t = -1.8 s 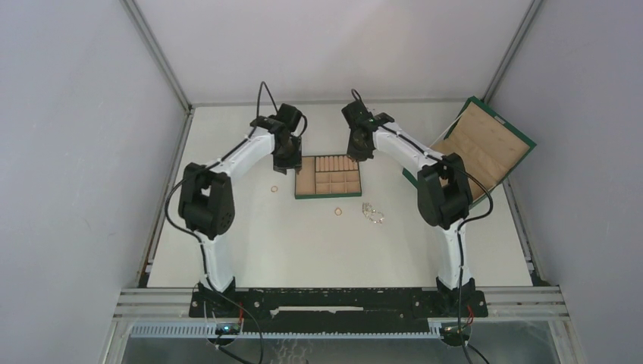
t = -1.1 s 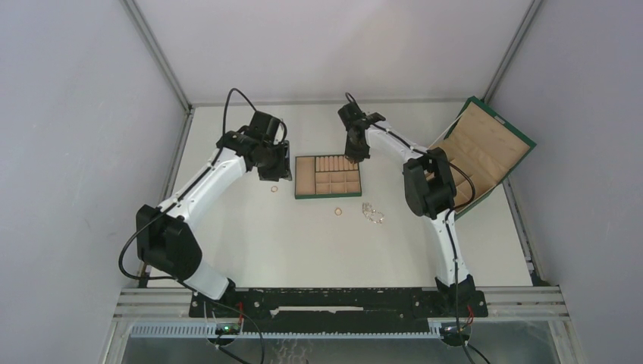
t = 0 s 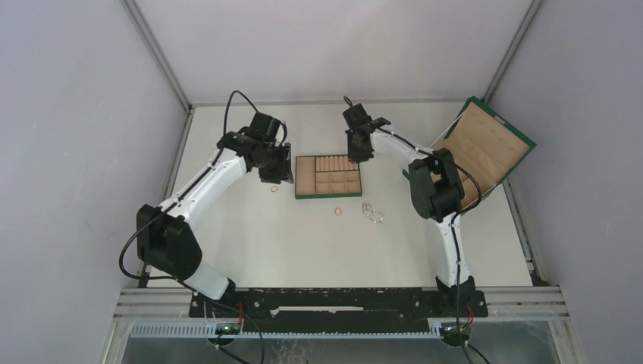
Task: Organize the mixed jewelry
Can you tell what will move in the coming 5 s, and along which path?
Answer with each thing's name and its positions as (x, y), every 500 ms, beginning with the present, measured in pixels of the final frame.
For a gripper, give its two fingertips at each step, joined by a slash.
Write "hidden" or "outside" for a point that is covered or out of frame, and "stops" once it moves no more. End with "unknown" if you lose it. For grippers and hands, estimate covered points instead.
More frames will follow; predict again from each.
robot's left gripper: (282, 181)/(292, 181) (282, 183)/(292, 182) (281, 185)/(292, 184) (283, 186)/(293, 186) (283, 185)/(294, 184) (281, 186)/(291, 185) (264, 188)/(269, 186) (267, 183)/(272, 182) (276, 184)/(281, 183) (276, 185)/(280, 184) (273, 176)/(277, 175)
robot's right gripper: (355, 161)/(358, 161) (356, 157)/(356, 157) (355, 160)/(355, 160) (355, 161)/(355, 161) (357, 160)/(357, 160) (358, 159)/(358, 159) (368, 145)/(368, 145) (367, 160)/(367, 160) (364, 164)/(364, 164) (364, 164)/(364, 164) (360, 167)/(360, 167)

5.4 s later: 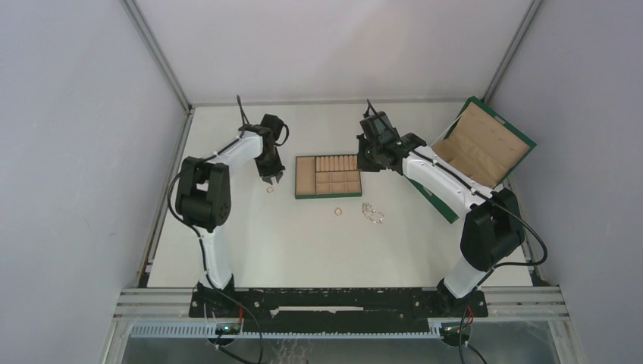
gold ring: (269, 189) (269, 189) (269, 189) (270, 191) (270, 189) (283, 184) (297, 176) (301, 172) (302, 170) hidden (300, 170)
robot's left gripper: (272, 182)/(276, 181) (272, 185)/(275, 184) (272, 189)/(274, 188) (273, 189)/(273, 189) (271, 186)/(271, 186) (285, 183)/(285, 183) (296, 172)/(296, 172) (299, 167)/(299, 167) stops
robot's right gripper: (358, 168)/(358, 168) (359, 168)/(359, 168) (358, 169)/(358, 169) (358, 169)/(358, 169) (357, 170)/(357, 170) (354, 170)/(354, 170) (341, 164)/(344, 165) (298, 179)/(304, 180) (297, 172)/(301, 172) (299, 170)/(301, 171) (302, 169)/(302, 169)

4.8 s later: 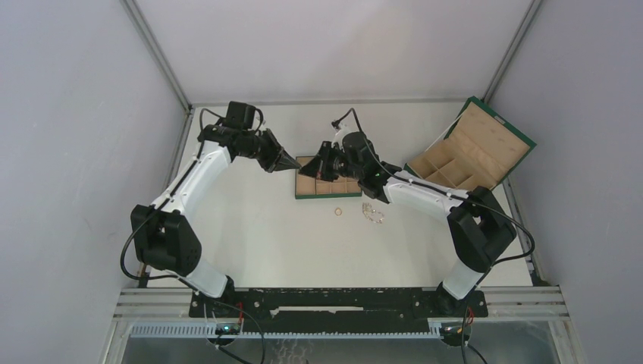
gold ring: (300, 170) (302, 170) (323, 156) (317, 165) (313, 166) (315, 165) (317, 167) (317, 169) (316, 172) (315, 168) (319, 160)
robot's left gripper: (300, 166)/(300, 166) (297, 167)/(302, 160) (295, 165)/(301, 161) (304, 161)/(308, 160) (312, 166)/(314, 165) (314, 164)/(314, 164) (315, 165)/(315, 165) (317, 169)/(317, 169) (317, 173)/(317, 173) (316, 175)/(316, 174) (287, 168)/(296, 162)
robot's right gripper: (301, 170)/(301, 170) (305, 170)/(305, 170) (326, 157)/(326, 157) (321, 166)/(321, 166) (316, 166)/(316, 166) (315, 165)/(315, 165) (325, 162)/(327, 163) (317, 167)/(318, 167) (316, 166)/(316, 166) (317, 167)/(317, 167) (337, 146)/(337, 146)

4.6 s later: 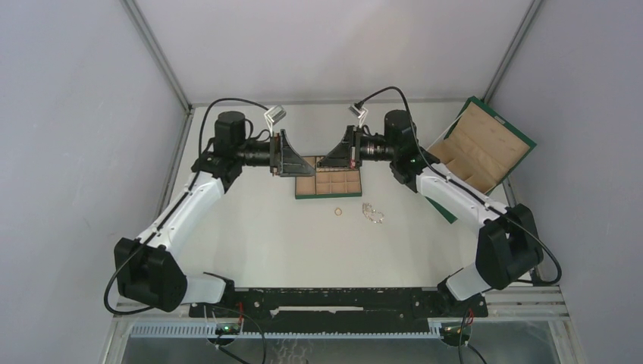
gold ring: (314, 167) (321, 157) (328, 151) (334, 158) (337, 163) (337, 163) (338, 163) (338, 163) (338, 163) (338, 163) hidden
robot's left gripper: (312, 173)/(315, 171) (281, 173)/(292, 166) (274, 183)/(287, 174) (274, 187)/(287, 178) (274, 189)/(288, 180) (275, 189)/(288, 180) (275, 190)/(289, 181) (275, 190)/(289, 181) (276, 191)/(290, 182) (282, 189)/(298, 184) (278, 189)/(295, 185)
robot's right gripper: (319, 163)/(319, 163) (339, 144)/(339, 144) (337, 145)/(337, 145) (340, 155)/(340, 155) (341, 161)/(341, 161) (340, 162)/(340, 162) (337, 158)/(341, 158) (341, 158)/(341, 158) (342, 162)/(342, 162) (353, 162)/(354, 162) (335, 214)/(341, 213)

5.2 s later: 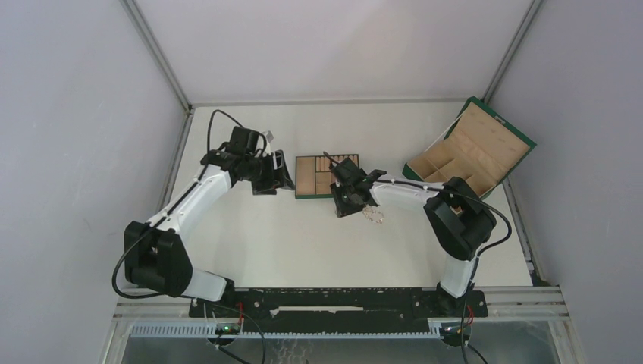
gold ring: hidden (337, 210) (336, 210) (337, 210) (337, 210) (337, 210) (334, 213) (329, 217) (328, 208) (318, 193) (314, 194)
robot's left gripper: (277, 192)/(294, 187) (277, 192)/(294, 188) (277, 192)/(294, 188) (277, 192)/(294, 188) (277, 194)/(294, 189) (277, 193)/(294, 189) (277, 194)/(294, 190) (277, 195)/(294, 191) (287, 203)/(301, 198) (303, 206)/(311, 200) (309, 197)/(312, 195)
robot's right gripper: (339, 215)/(345, 213) (339, 209)/(343, 207) (341, 207)/(341, 207) (338, 207)/(342, 206) (334, 200)/(338, 198) (333, 205)/(339, 203) (331, 210)/(337, 208) (330, 215)/(333, 214) (333, 208)/(333, 208) (321, 188)/(321, 188) (316, 191)/(316, 191)

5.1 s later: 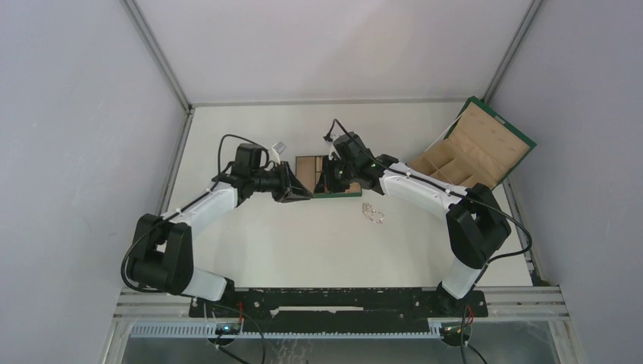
gold ring: (313, 195) (313, 195) (316, 187) (316, 183) (315, 184) (315, 183) (314, 180) (316, 170) (322, 155) (324, 159) (325, 163)
robot's left gripper: (310, 196)/(312, 195) (312, 195)/(312, 195) (316, 187)/(316, 187) (315, 185)/(315, 185) (314, 185)/(314, 185) (314, 184)/(314, 184) (314, 183)/(314, 183) (291, 173)/(299, 168) (276, 180)/(289, 171) (271, 189)/(286, 180) (271, 191)/(286, 182)
robot's right gripper: (315, 192)/(315, 192) (316, 192)/(316, 192) (324, 174)/(332, 174) (325, 177)/(328, 179) (316, 181)/(317, 182) (316, 181)/(316, 181) (316, 181)/(316, 181) (332, 171)/(332, 171) (330, 153)/(330, 153) (335, 158)/(335, 158) (335, 161)/(335, 161)

